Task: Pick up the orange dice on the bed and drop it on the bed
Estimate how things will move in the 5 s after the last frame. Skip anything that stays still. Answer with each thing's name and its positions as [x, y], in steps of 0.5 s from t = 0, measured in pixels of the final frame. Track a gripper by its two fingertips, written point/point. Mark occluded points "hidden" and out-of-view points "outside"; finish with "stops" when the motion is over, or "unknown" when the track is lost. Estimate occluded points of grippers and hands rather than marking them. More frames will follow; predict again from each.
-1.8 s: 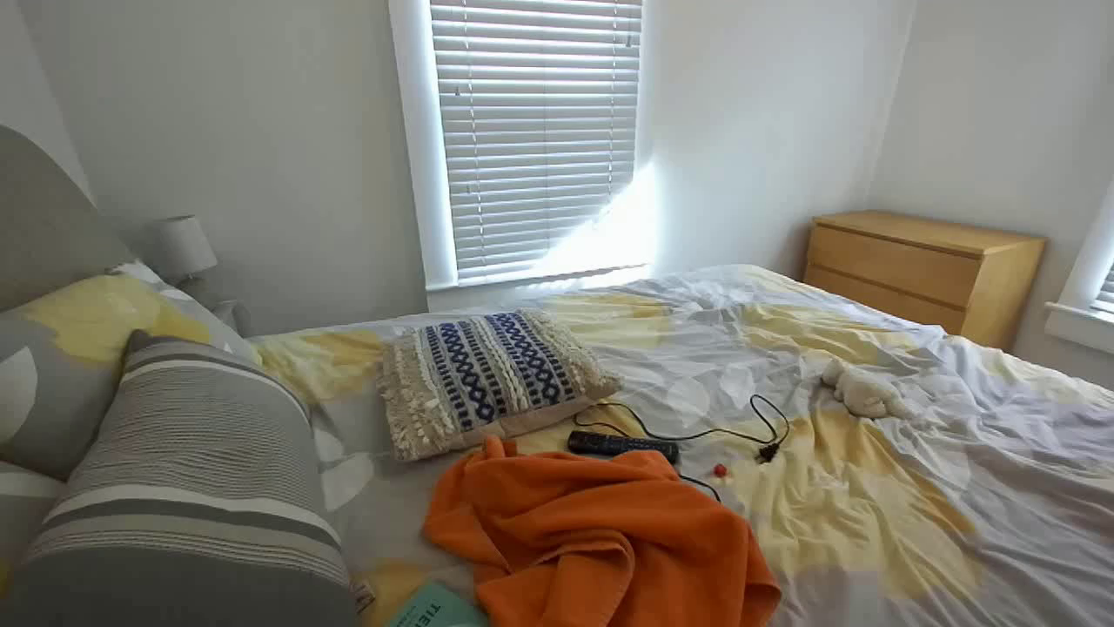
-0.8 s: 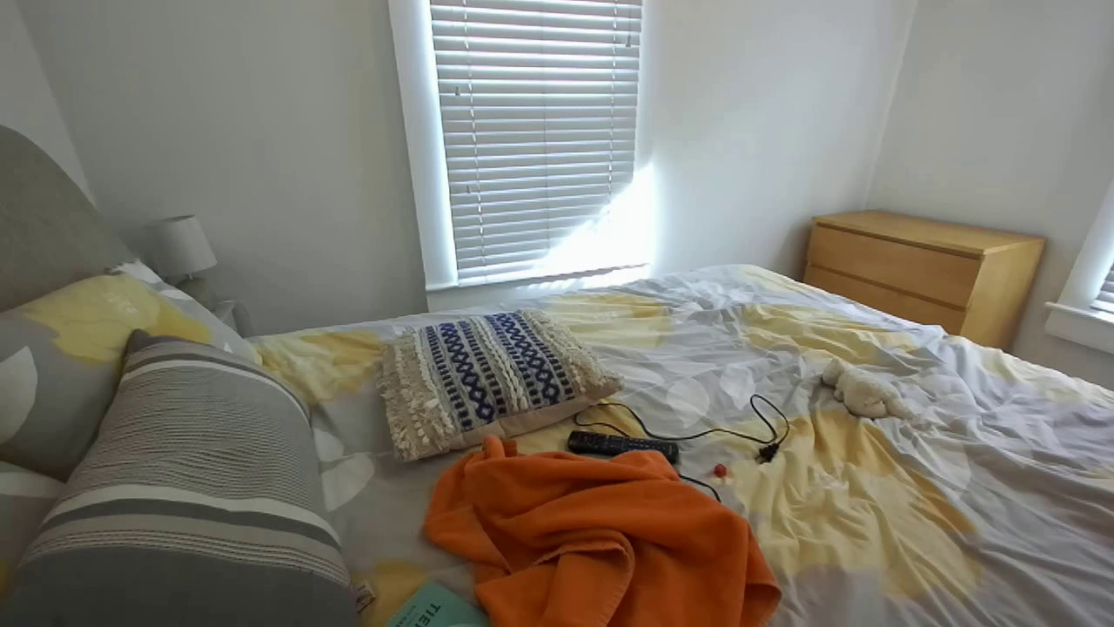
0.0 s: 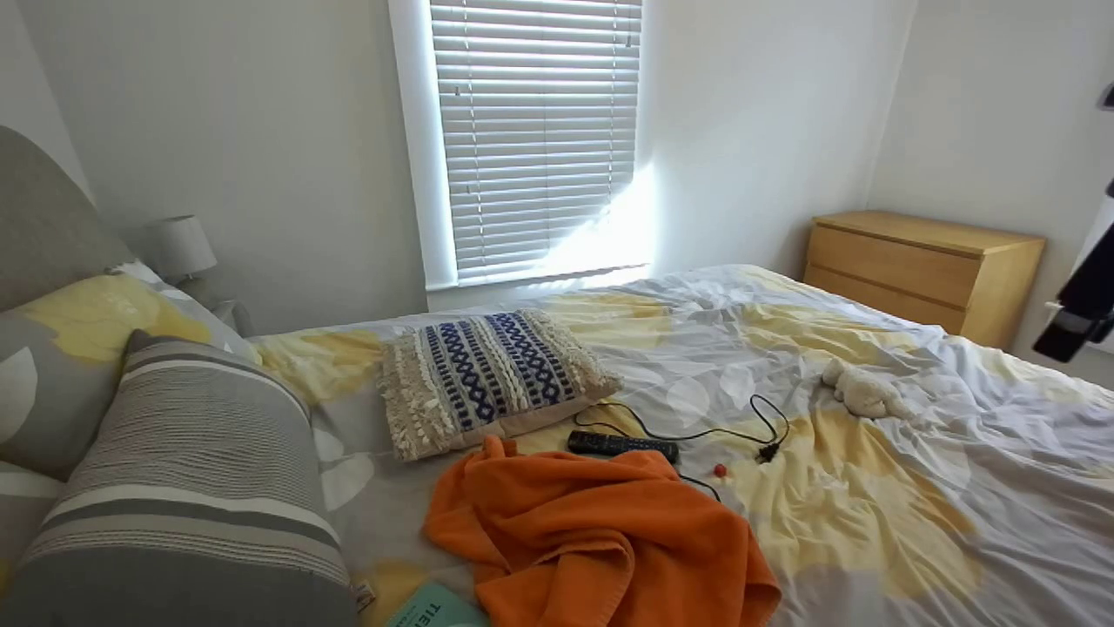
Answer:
gripper: [1082, 339]/[1052, 358] [925, 356]/[895, 375] [845, 388]/[813, 405] [818, 406]/[786, 422] [814, 407]/[782, 422] [810, 407]/[778, 422] [789, 428]/[754, 442] [773, 445]/[737, 460] [763, 448]/[727, 463] [750, 456]/[722, 470] [740, 457]/[716, 470]

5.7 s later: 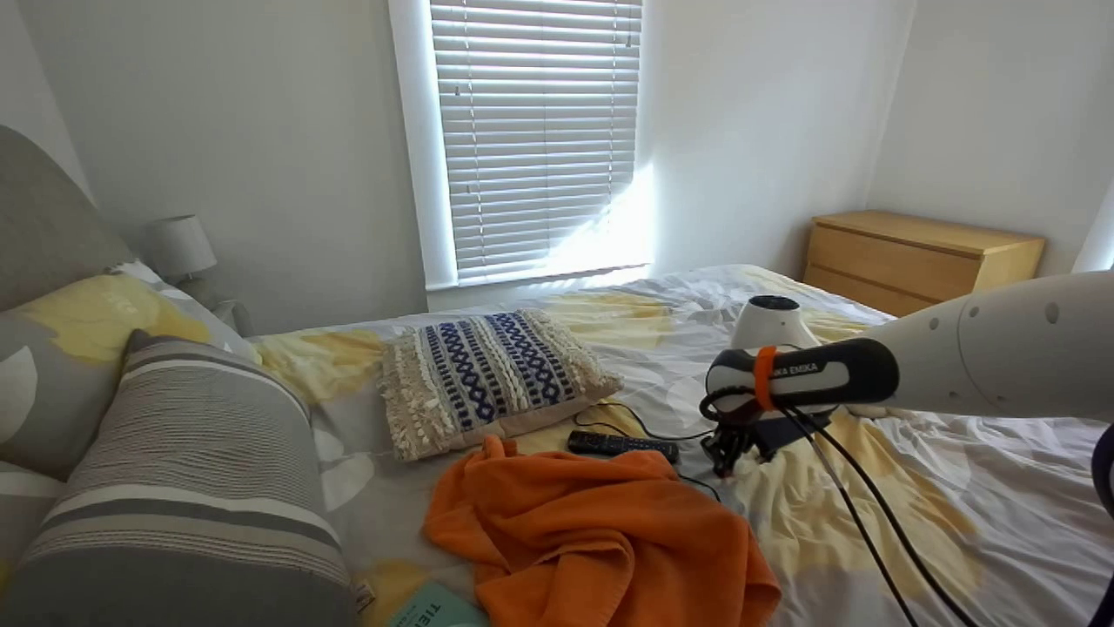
orange dice: [721, 470] [740, 465] [765, 463] [768, 453] [772, 433] [814, 431] [862, 345] [909, 259] [956, 176] [961, 139] [842, 536]
gripper: [726, 471]/[720, 474] [741, 467]/[734, 469] [776, 467]/[767, 470] [772, 452]/[763, 455] [770, 429]/[760, 432] [816, 434]/[805, 437] [841, 361]/[828, 363] [903, 266]/[889, 267] [961, 172]/[944, 174] [973, 105]/[957, 108] [990, 97]/[938, 109]

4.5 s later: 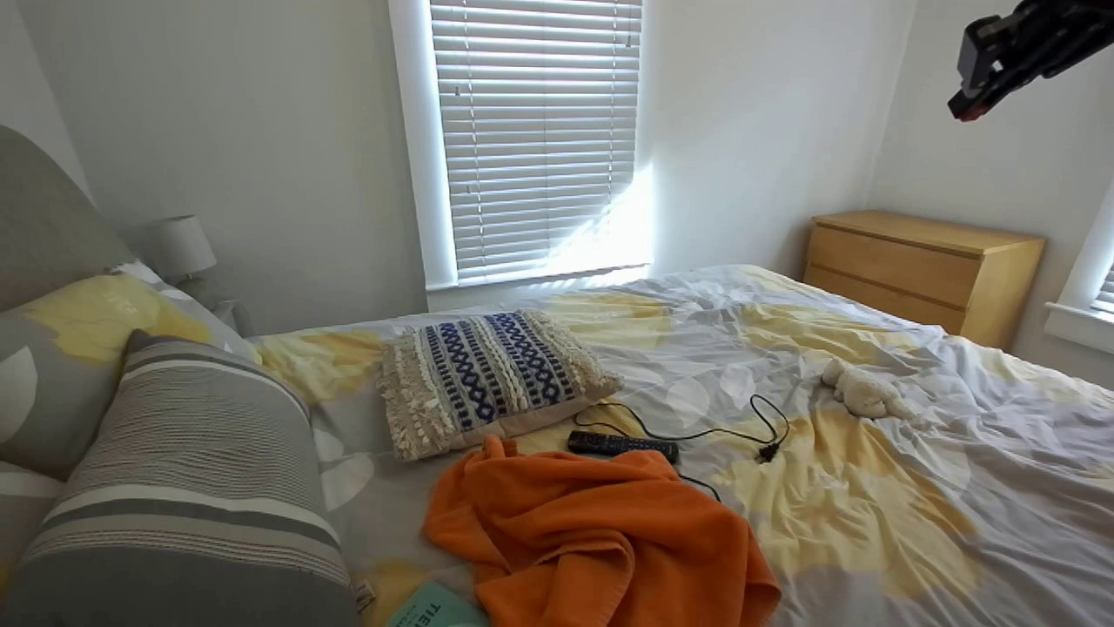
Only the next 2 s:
orange dice: [970, 111] [850, 509] [837, 546] stops
gripper: [974, 107]/[958, 109] [989, 98]/[939, 109] [997, 108]/[918, 121] [980, 189]/[909, 187] [1032, 235]/[961, 221]

